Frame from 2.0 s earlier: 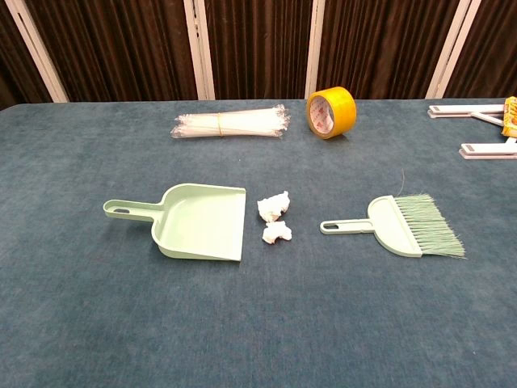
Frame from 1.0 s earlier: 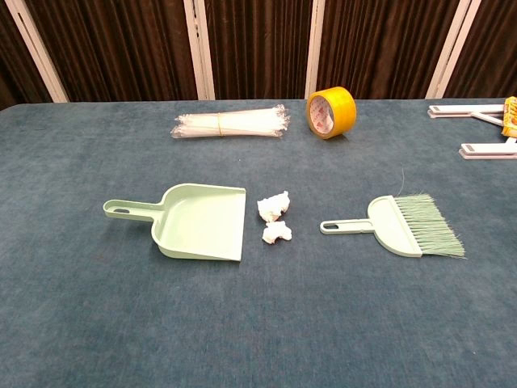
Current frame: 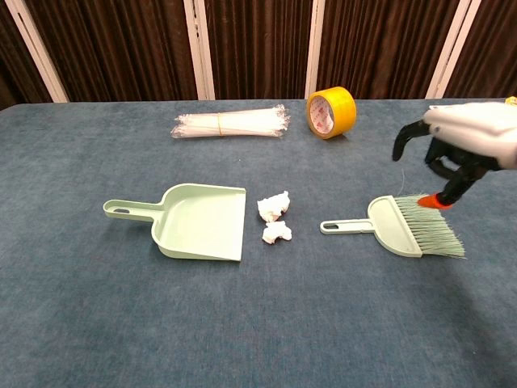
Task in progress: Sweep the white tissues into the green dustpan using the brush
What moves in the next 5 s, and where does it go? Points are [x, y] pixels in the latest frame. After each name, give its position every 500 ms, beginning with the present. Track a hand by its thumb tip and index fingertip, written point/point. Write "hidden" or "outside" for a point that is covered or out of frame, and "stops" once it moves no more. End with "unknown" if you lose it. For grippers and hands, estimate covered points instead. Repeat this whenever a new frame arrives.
green hand brush: [402, 226] [402, 226] [402, 226] [402, 226] [397, 226] [387, 204] [386, 191] [387, 185] stops
left robot hand: outside outside outside outside outside outside [1, 161]/[44, 86] [49, 173]/[80, 122] [97, 203]/[117, 170] [112, 222]/[128, 194] [137, 225]/[149, 203]
right robot hand: [420, 202]/[396, 158] [371, 229]/[356, 194] [366, 239]/[356, 212] [358, 236]/[352, 218] [352, 232]/[347, 218] [355, 191]/[349, 176] [363, 166]/[357, 154] [371, 156]/[364, 146] [375, 155]/[367, 145] [378, 156]/[371, 147] [377, 159]/[369, 149]

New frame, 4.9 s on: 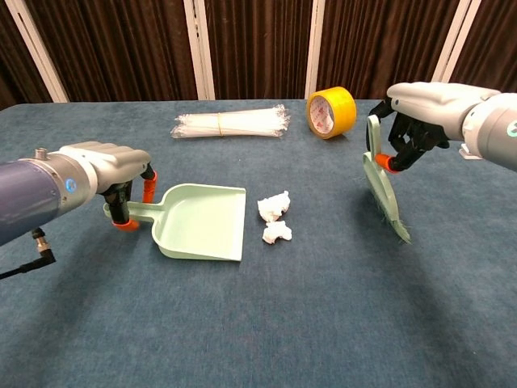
green dustpan: [191, 221] [199, 223] [187, 224] [199, 224] [204, 226] [207, 224] [210, 227] [212, 229] stops
green hand brush: [384, 186] [385, 187] [383, 195] [347, 196] [300, 197] [289, 178] [329, 175] [314, 200] [267, 194] [254, 149] [334, 157]
larger crumpled white tissue: [273, 206] [273, 206] [273, 206] [273, 206] [273, 206] [263, 200] [277, 197] [278, 197] [267, 205] [259, 213] [254, 223]
smaller crumpled white tissue: [276, 232] [276, 232] [276, 232] [276, 232] [276, 232] [272, 232] [275, 231] [275, 231] [256, 238] [272, 235] [270, 242]
left robot hand: [135, 226]/[147, 203] [145, 223]/[155, 203] [132, 221]/[144, 202] [143, 221]/[155, 202] [149, 224]/[161, 205] [152, 222]/[164, 203] [156, 225]/[167, 206] [158, 228]/[169, 209] stops
right robot hand: [377, 158]/[370, 149] [375, 161]/[368, 151] [365, 170]/[359, 159] [331, 167]/[325, 158] [288, 162]/[284, 152] [282, 134]/[279, 126] [320, 137]/[316, 128] [299, 164]/[295, 155] [261, 154]/[254, 145] [254, 100]/[251, 93] [330, 120]/[326, 112]

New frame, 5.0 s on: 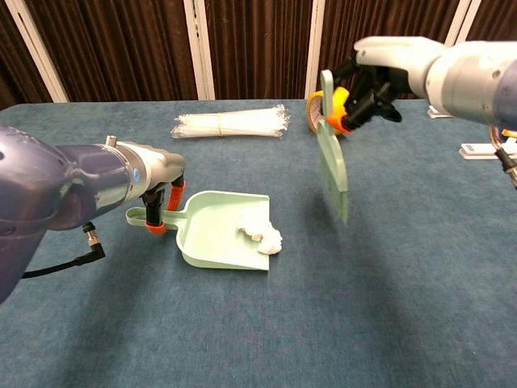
green dustpan: [215, 229] [212, 231] [218, 231] [222, 231] [228, 231] [241, 232] [246, 234] stops
green hand brush: [334, 157] [351, 194] [309, 209] [256, 212] [240, 169] [273, 144] [316, 133] [418, 112] [508, 126] [482, 209] [476, 226]
larger crumpled white tissue: [254, 223] [251, 226] [255, 226] [238, 228] [223, 227] [235, 228] [240, 233] stops
smaller crumpled white tissue: [270, 242] [272, 244] [277, 245] [247, 252] [238, 252] [253, 253] [258, 255] stops
left robot hand: [160, 231]/[171, 211] [158, 232]/[169, 212] [163, 233]/[174, 213] [168, 234]/[179, 213] [172, 236]/[183, 215] [186, 237]/[200, 206] [189, 230]/[213, 162] [153, 177]/[177, 98] [62, 150]/[87, 58] [10, 163]/[35, 74] outside
right robot hand: [330, 120]/[326, 112] [341, 158]/[335, 150] [295, 175]/[288, 166] [243, 167]/[240, 159] [234, 120]/[230, 114] [268, 96]/[267, 87] [314, 86]/[313, 77] [396, 73]/[394, 59] outside [512, 164]/[479, 104] [515, 165]/[489, 108]

